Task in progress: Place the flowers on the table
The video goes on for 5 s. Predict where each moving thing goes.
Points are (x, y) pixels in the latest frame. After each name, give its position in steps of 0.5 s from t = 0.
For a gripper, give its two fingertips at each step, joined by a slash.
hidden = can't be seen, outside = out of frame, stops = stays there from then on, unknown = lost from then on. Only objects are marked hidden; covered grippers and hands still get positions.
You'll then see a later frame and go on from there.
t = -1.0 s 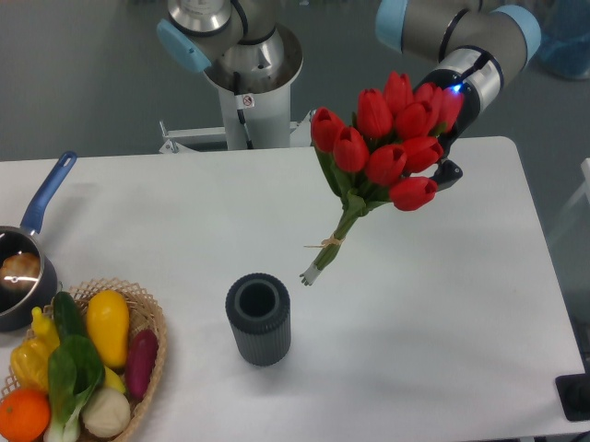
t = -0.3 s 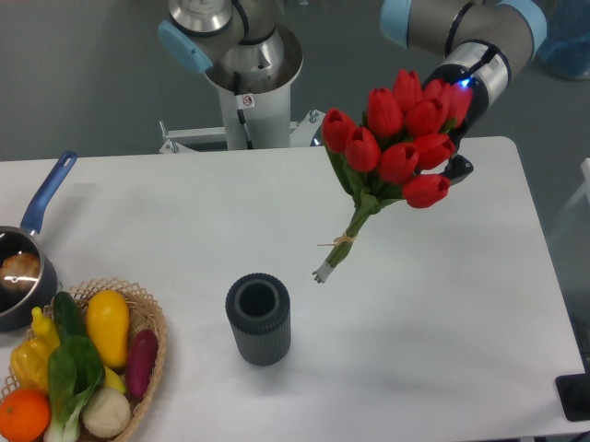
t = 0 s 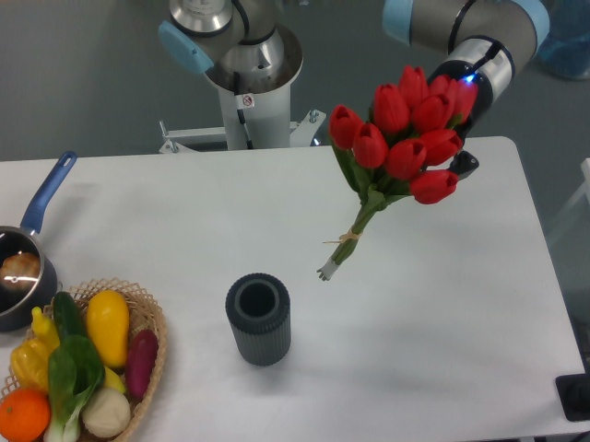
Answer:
red tulip bouquet: (397, 157) (406, 158) (410, 180) (397, 216) (386, 236) (376, 238) (367, 236) (358, 234) (349, 238) (340, 246) (338, 250)
gripper: (391, 200)/(362, 177) (408, 201)/(378, 181) (421, 216)/(391, 202) (431, 235)/(402, 224) (407, 256)/(383, 244) (402, 241)/(382, 227) (386, 231)/(370, 215) (381, 230)/(366, 214) (360, 244)/(347, 228) (358, 249)/(343, 231) (356, 255)/(342, 238)

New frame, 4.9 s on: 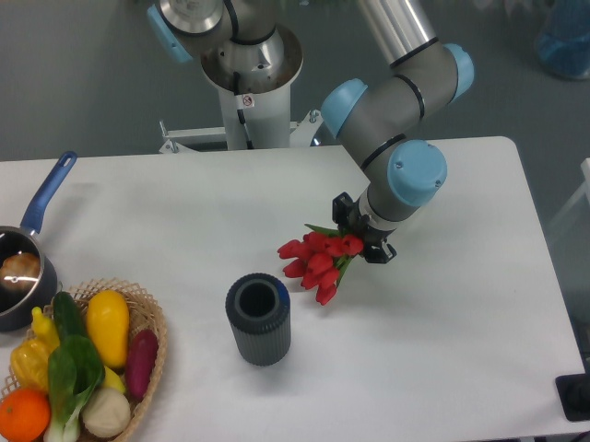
gripper: (356, 254)/(341, 237) (356, 256)/(342, 239) (356, 258)/(341, 241) (356, 259)/(341, 243) (356, 260)/(340, 242) (358, 262)/(339, 241) (369, 265)/(337, 231) (378, 260)/(344, 226) (406, 261)/(367, 228) (439, 261)/(390, 229) (448, 241)/(397, 212)

